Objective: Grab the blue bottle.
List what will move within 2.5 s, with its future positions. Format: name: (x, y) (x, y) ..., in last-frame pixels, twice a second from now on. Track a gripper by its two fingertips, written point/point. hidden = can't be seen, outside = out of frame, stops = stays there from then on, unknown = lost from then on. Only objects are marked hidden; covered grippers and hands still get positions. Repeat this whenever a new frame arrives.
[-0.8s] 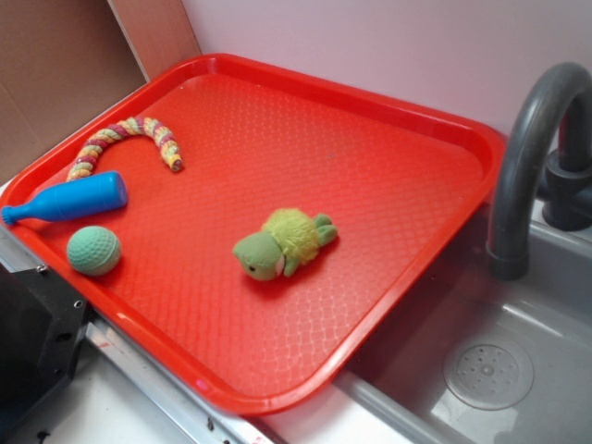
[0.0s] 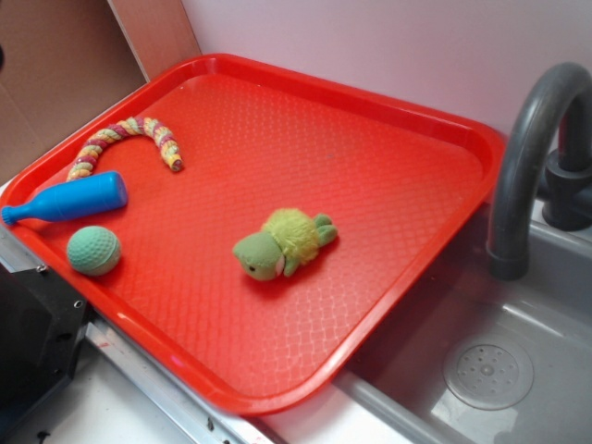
blue plastic bottle: (70, 199) (70, 199) (70, 199) (70, 199) (72, 199) (60, 168)
robot's right gripper: outside (19, 95)/(35, 137) (64, 130)/(73, 173) (101, 168)/(105, 216) (114, 186)/(112, 229) (105, 172)/(107, 207)

